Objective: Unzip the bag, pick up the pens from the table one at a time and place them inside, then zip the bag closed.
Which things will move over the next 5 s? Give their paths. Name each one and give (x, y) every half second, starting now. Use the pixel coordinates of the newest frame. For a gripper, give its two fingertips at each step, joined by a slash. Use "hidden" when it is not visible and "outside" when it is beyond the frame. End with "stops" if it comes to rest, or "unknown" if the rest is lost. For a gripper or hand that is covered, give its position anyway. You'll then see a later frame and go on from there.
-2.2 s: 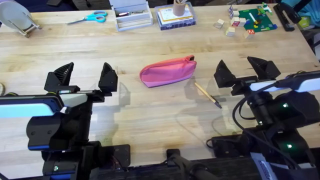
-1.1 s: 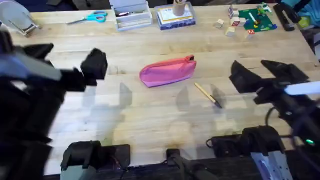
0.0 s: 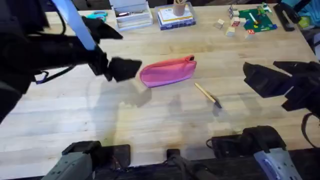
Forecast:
robot's left gripper: (123, 36)/(141, 57) (138, 55)/(144, 79) (149, 54)/(154, 74) (151, 58)/(156, 76) (154, 67)/(154, 67) stops
robot's right gripper: (248, 61)/(277, 61) (248, 61)/(277, 61) (248, 61)/(277, 61) (248, 61)/(277, 61) (248, 61)/(277, 61) (247, 55)/(268, 63) (228, 43)/(247, 52) (192, 42)/(210, 48) (181, 46)/(198, 55) (176, 47)/(192, 59) (182, 55)/(187, 58)

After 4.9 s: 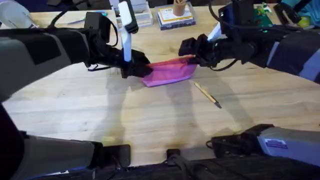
robot's left gripper: (154, 67)/(154, 67) (154, 67)/(154, 67) (154, 67)/(154, 67) (152, 67)/(152, 67) (150, 67)/(150, 67) (151, 66)/(151, 66) (151, 65)/(151, 66) (152, 59)/(152, 59) stops
robot's right gripper: (181, 54)/(188, 59) (185, 56)/(185, 56) (186, 55)/(186, 55) (179, 57)/(179, 57) (167, 57)/(167, 57) (177, 39)/(177, 39) (168, 43)/(193, 49) (175, 38)/(202, 42) (167, 54)/(193, 60) (161, 69)/(187, 74) (162, 65)/(186, 72)

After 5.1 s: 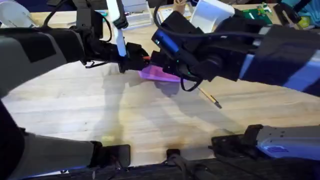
robot's left gripper: (152, 59)/(152, 59) (152, 59)/(152, 59) (152, 59)/(152, 59) (152, 59)/(152, 59) (152, 58)/(152, 59) (152, 58)/(152, 58) (152, 58)/(152, 58) (152, 48)/(157, 68) (137, 38)/(145, 59) (123, 36)/(134, 55) (123, 36)/(134, 55)
robot's right gripper: (162, 63)/(185, 71) (167, 64)/(181, 69) (174, 64)/(179, 65) (177, 64)/(177, 64) (158, 58)/(158, 58) (142, 55)/(142, 55) (139, 56)/(164, 53) (164, 51)/(189, 47) (166, 48)/(187, 32) (171, 42)/(180, 21) (173, 47)/(173, 46)

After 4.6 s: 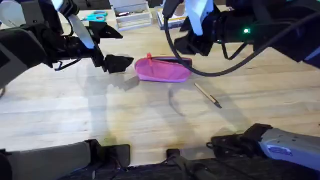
robot's right gripper: (175, 39)/(178, 31) (170, 51)/(170, 51) (166, 60)/(166, 60) (162, 60)/(162, 60) (163, 67)/(163, 67) (159, 77)/(166, 57) (160, 71)/(166, 49) (190, 70)/(203, 48) (202, 75)/(218, 58) (205, 77)/(221, 60) (208, 82)/(225, 63)

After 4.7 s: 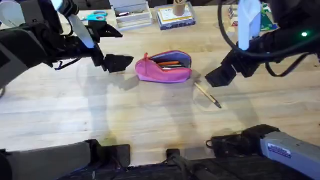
tan pen with black tip: (208, 96) (208, 96) (208, 96) (208, 96) (208, 96) (206, 86) (204, 74) (196, 56) (179, 61) (172, 66) (171, 66)
robot's right gripper: (206, 76)/(223, 59) (207, 91)/(223, 74) (199, 87)/(216, 74) (197, 92)/(213, 80) (194, 97)/(209, 83) (201, 89)/(201, 89) (199, 61)/(199, 61) (188, 49)/(188, 49) (173, 62)/(173, 62) (166, 65)/(166, 65) (163, 76)/(156, 53)

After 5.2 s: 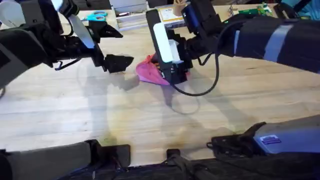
robot's left gripper: (123, 35)/(134, 55) (123, 35)/(134, 55) (123, 38)/(133, 59) (120, 45)/(128, 66) (119, 47)/(128, 68) (119, 47)/(128, 68) (119, 47)/(128, 68) (119, 47)/(128, 68) (129, 48)/(135, 70) (142, 54)/(146, 74) (144, 63)/(144, 63)
robot's right gripper: (163, 76)/(156, 53) (159, 64)/(162, 37) (149, 46)/(168, 37) (141, 41)/(161, 38) (134, 51)/(153, 47) (133, 55)/(147, 52) (141, 56)/(141, 56) (141, 54)/(141, 54) stops

